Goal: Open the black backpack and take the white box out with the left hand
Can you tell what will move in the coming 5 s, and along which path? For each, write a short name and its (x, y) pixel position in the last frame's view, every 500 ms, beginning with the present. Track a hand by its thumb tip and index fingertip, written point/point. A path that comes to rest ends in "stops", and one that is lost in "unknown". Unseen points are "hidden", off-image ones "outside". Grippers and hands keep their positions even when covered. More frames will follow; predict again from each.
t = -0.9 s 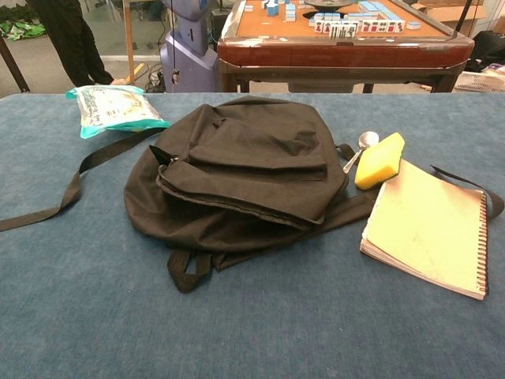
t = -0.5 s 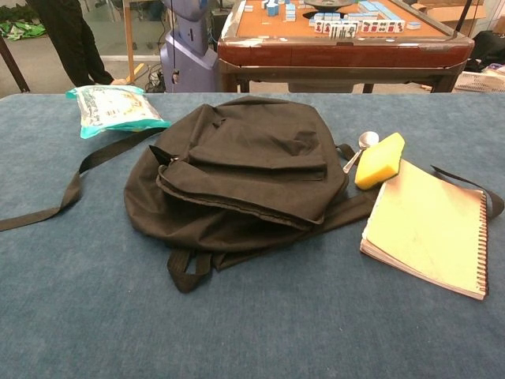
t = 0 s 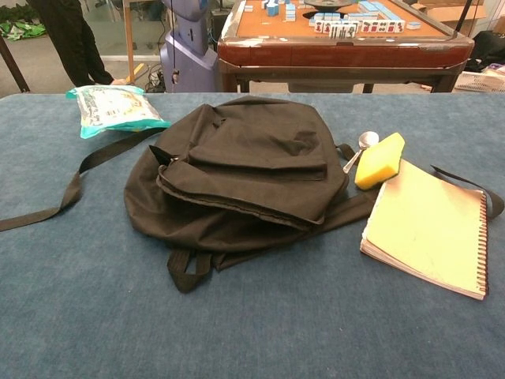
black backpack: (237, 182) (237, 182) (237, 182) (237, 182) (237, 181) (237, 180) (237, 179) (240, 169) (244, 159) stops
left robot hand: outside outside outside outside outside outside outside outside (124, 152)/(173, 81) (195, 171)/(241, 119) (196, 181)/(236, 138)
right robot hand: outside (488, 207)/(421, 113) (335, 217)/(286, 118) (271, 235)/(230, 146) (272, 204)/(238, 126) (272, 170)/(244, 127) (261, 146)/(252, 130) (283, 103)/(283, 87) (306, 72)/(309, 52) (313, 68)/(317, 49) (315, 69)/(320, 52)

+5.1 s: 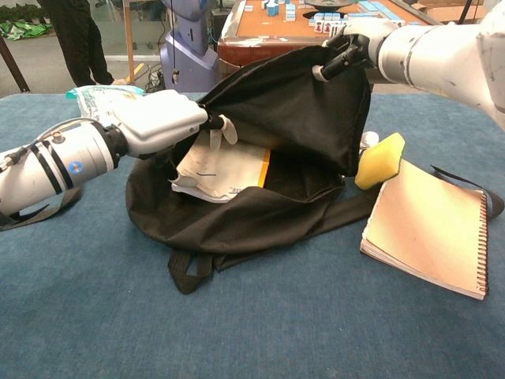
black backpack: (247, 159) (248, 161) (247, 163) (247, 163) (249, 163) (250, 164) (246, 167) (240, 172) (238, 182) stops
white booklet with yellow stripe: (225, 163) (225, 163) (225, 163) (226, 160) (230, 156) (229, 142) (194, 108) (119, 61) (63, 48) (86, 110) (121, 164)
left robot hand: (196, 183)/(234, 142) (186, 196)/(224, 156) (183, 200)/(220, 160) (190, 181)/(215, 153) (203, 165)/(215, 155) (200, 143)/(207, 129) (150, 91)/(159, 72) (71, 32)/(85, 14) outside (54, 83)/(59, 58) (68, 112)/(76, 73)
right robot hand: (315, 69)/(320, 52) (319, 71)/(325, 55) (320, 77)/(327, 60) (321, 78)/(329, 62) (325, 76)/(333, 61) (331, 78)/(337, 65) (327, 85)/(333, 71) (319, 102)/(322, 78) (326, 129)/(307, 79) (407, 113)/(374, 53) (472, 118)/(442, 57)

